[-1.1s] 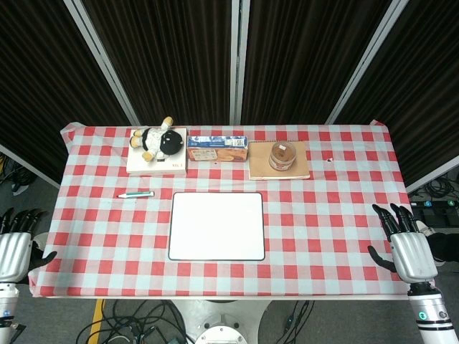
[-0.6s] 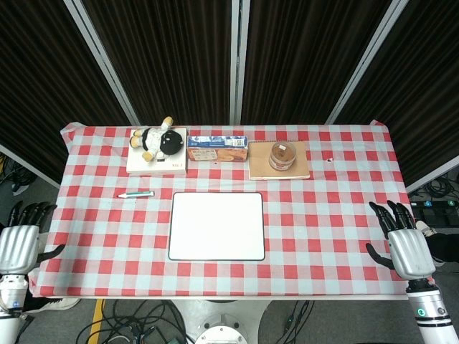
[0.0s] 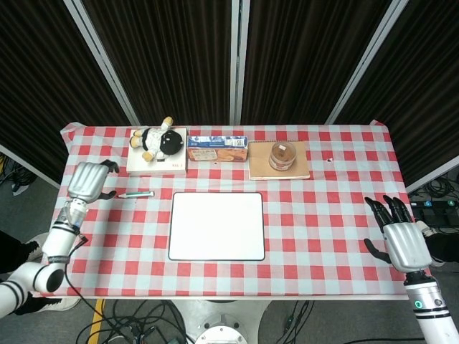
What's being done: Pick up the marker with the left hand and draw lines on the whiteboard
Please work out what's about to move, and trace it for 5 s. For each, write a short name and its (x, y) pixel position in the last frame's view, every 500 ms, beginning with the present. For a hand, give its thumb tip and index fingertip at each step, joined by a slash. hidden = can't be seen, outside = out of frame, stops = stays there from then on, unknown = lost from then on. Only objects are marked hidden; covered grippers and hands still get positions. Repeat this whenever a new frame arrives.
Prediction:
green and white marker: (136, 195) (136, 195) (136, 195) (136, 195) (136, 195) (143, 193) (162, 199) (186, 211) (190, 218) (200, 219) (205, 220)
left robot hand: (115, 192)/(118, 172) (131, 193)/(134, 178) (139, 199)/(142, 186) (143, 199)/(146, 188) (142, 199)/(145, 190) (149, 197)/(150, 189) (169, 204)/(168, 196) (194, 215)/(193, 208) (198, 223)/(198, 215) (207, 224)/(207, 217) (212, 225)/(212, 217)
right robot hand: (365, 239)/(365, 198) (370, 238)/(371, 196) (372, 240)/(374, 199) (374, 242)/(377, 200) (375, 243)/(378, 200) (376, 243)/(378, 201) (375, 244)/(377, 202) (373, 245)/(375, 203) (373, 246)/(376, 205) (377, 247)/(380, 205) (378, 248)/(381, 205)

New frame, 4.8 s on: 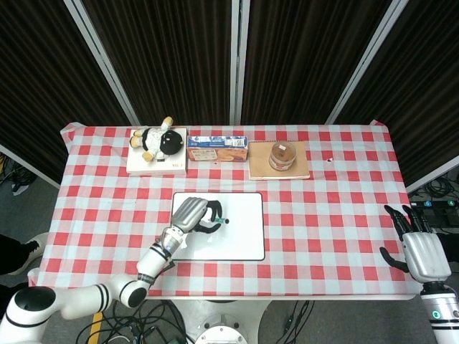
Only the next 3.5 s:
green and white marker: (213, 220) (193, 220) (206, 223) (216, 223) (194, 226) (204, 229) (224, 230) (183, 205)
left robot hand: (220, 224)/(220, 217) (199, 225)/(199, 218) (212, 228)/(212, 221) (222, 228)/(222, 221) (200, 231)/(200, 224) (209, 234)/(210, 227) (229, 235)/(230, 228) (187, 209)/(187, 202)
right robot hand: (381, 248)/(385, 206) (374, 247)/(376, 205) (378, 249)/(381, 207) (383, 249)/(387, 207) (374, 247)/(376, 206) (378, 248)/(381, 207) (388, 251)/(393, 209) (383, 250)/(387, 208)

